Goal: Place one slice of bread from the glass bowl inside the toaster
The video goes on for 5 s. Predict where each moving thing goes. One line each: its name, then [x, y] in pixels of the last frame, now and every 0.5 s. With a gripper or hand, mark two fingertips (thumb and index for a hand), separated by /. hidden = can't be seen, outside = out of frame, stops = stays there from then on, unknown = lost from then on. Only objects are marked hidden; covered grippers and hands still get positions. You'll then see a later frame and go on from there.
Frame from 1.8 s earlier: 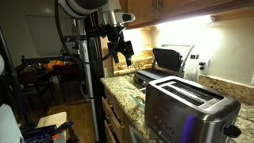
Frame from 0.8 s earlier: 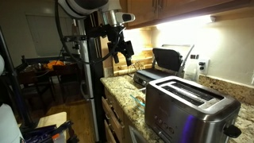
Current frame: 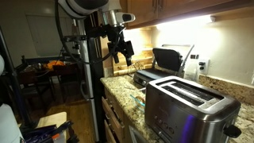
gripper: [129, 65]/[118, 63] [129, 65]/[118, 63] [129, 65]/[118, 63] [129, 66]/[118, 63] [125, 69]/[118, 67] [124, 77]/[122, 73] [126, 80]/[128, 76] [129, 84]/[133, 79] [130, 89]/[136, 83] [129, 90]/[138, 85] [128, 95]/[138, 90]

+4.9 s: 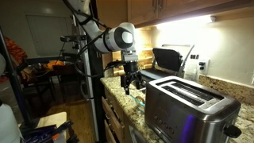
slice of bread: [142, 102] [142, 102] [142, 102] [143, 102] [143, 101] [144, 101] [145, 98] [147, 95] [148, 88] [148, 80] [147, 72]
gripper: [128, 94]/[138, 89] [129, 97]/[139, 92] [134, 97]/[144, 92] [135, 99]/[145, 94] [135, 101]/[145, 96] [139, 100]/[143, 98] [144, 96]/[146, 95] [147, 90]/[149, 90] [149, 87]/[150, 86] [149, 77]/[150, 77] [147, 67]/[149, 67]

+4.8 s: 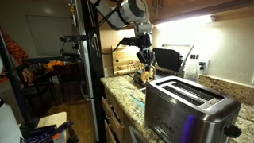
slice of bread: [148, 75] [146, 67] [145, 63] [147, 63] [151, 66] [156, 66] [161, 66] [165, 72] [167, 79] [170, 80] [172, 81]
human hand: [33, 78]/[30, 83] [33, 78]/[30, 83] [33, 78]/[30, 83] [33, 77]/[31, 82] [34, 77]/[31, 82] [35, 76]/[33, 81] [37, 75]/[35, 81] stops
gripper: [148, 71]/[149, 71] [146, 63]/[148, 63] [145, 58]/[147, 58] [146, 58]/[148, 58] [150, 61]/[153, 61] [154, 62]/[157, 62] [159, 61]/[162, 61] [164, 67]/[167, 67] [167, 73]/[170, 73] [169, 74]/[172, 74] [171, 74]/[174, 74]

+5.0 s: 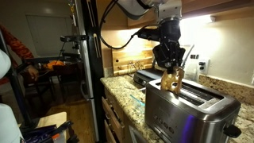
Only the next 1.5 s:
slice of bread: [172, 81] [176, 87] hidden hidden
gripper: [171, 74]/[174, 74] [175, 80]/[177, 80] [172, 80]/[181, 80] [169, 78]/[184, 77]

